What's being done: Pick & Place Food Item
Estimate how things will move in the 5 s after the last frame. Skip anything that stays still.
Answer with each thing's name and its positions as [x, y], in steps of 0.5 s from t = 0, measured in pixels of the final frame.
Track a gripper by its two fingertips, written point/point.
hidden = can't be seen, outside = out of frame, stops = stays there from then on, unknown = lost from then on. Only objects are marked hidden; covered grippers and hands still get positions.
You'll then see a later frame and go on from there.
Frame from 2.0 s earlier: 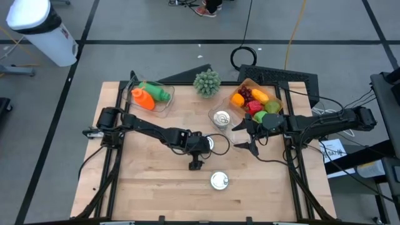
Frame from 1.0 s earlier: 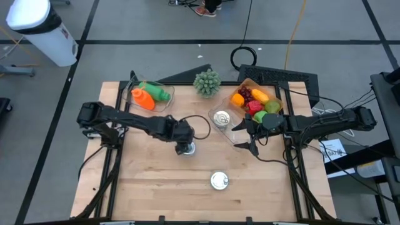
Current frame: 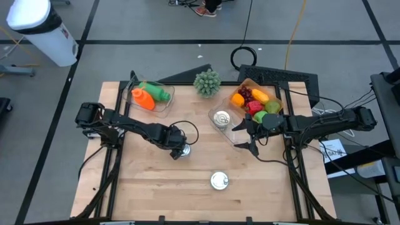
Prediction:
silver tin can: [183, 150] [184, 152] [185, 153] [191, 149] [191, 148] [192, 148] [194, 141] [201, 135] [208, 131] stops
robot's left gripper: [161, 141]/[171, 152] [172, 147]/[175, 151] [177, 145]/[177, 145] [185, 144]/[185, 144] [185, 138]/[190, 143] [186, 142]/[188, 144] [184, 143]/[184, 143] [187, 140]/[187, 141] [185, 134]/[189, 137] [186, 132]/[192, 138] [196, 131]/[201, 137]
robot's right gripper: [233, 145]/[232, 131] [233, 145]/[232, 131] [233, 145]/[232, 131] [233, 145]/[232, 131] [233, 145]/[232, 131] [233, 145]/[232, 131] [233, 145]/[232, 131] [230, 142]/[229, 128] [213, 138]/[211, 124] [207, 136]/[205, 124] [208, 133]/[207, 127]

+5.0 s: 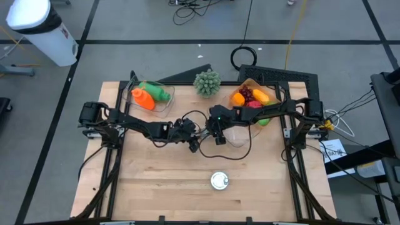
silver tin can: [206, 131] [224, 125] [239, 128] [237, 134] [235, 133] [234, 132] [232, 131] stops
silver tin can: [219, 181] [219, 181] [219, 181] [219, 181] [219, 181] [219, 181] [219, 181] [219, 181] [219, 181] [218, 178] [213, 171]
robot's left gripper: [196, 131]/[201, 137] [197, 129]/[202, 135] [197, 129]/[201, 135] [197, 129]/[201, 135] [197, 129]/[201, 135] [197, 129]/[201, 135] [197, 129]/[201, 135] [202, 128]/[207, 134] [207, 150]/[209, 158] [217, 164]/[218, 176] [202, 153]/[206, 163]
robot's right gripper: [208, 133]/[207, 127] [219, 124]/[219, 117] [241, 128]/[242, 123] [239, 138]/[240, 131] [238, 129]/[240, 121] [233, 135]/[235, 125] [230, 137]/[235, 127] [233, 140]/[234, 129] [235, 154]/[233, 141] [231, 149]/[230, 136] [231, 152]/[230, 138]

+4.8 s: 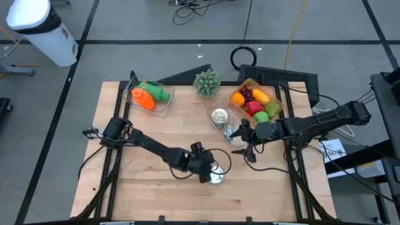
silver tin can: [216, 175] [209, 164] [212, 159] [213, 159] [213, 159] [214, 159] [214, 158] [214, 158] [225, 148] [236, 137] [242, 131]
robot's left gripper: [208, 155]/[211, 166] [195, 154]/[199, 164] [194, 154]/[197, 160] [197, 154]/[200, 161] [197, 153]/[201, 160] [198, 153]/[202, 160] [199, 153]/[203, 160] [199, 153]/[203, 160] [199, 153]/[203, 160] [200, 153]/[204, 160] [196, 150]/[198, 159]
robot's right gripper: [231, 152]/[230, 138] [231, 152]/[229, 138] [225, 159]/[223, 145] [214, 164]/[213, 151] [218, 157]/[217, 155] [219, 160]/[218, 152] [217, 164]/[214, 151] [218, 158]/[217, 153] [243, 120]/[247, 115] [243, 127]/[247, 122] [243, 145]/[244, 130]

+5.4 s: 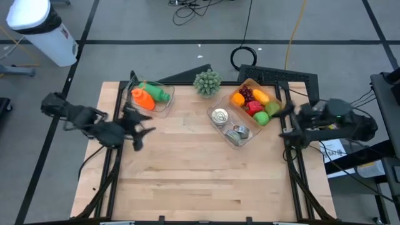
robot's left gripper: [155, 120]/[158, 130] [163, 131]/[165, 139] [154, 125]/[155, 134] [156, 130]/[156, 139] stops
robot's right gripper: [275, 136]/[268, 119] [271, 126]/[270, 109] [268, 121]/[271, 104] [256, 126]/[259, 110] [250, 131]/[253, 115] stops

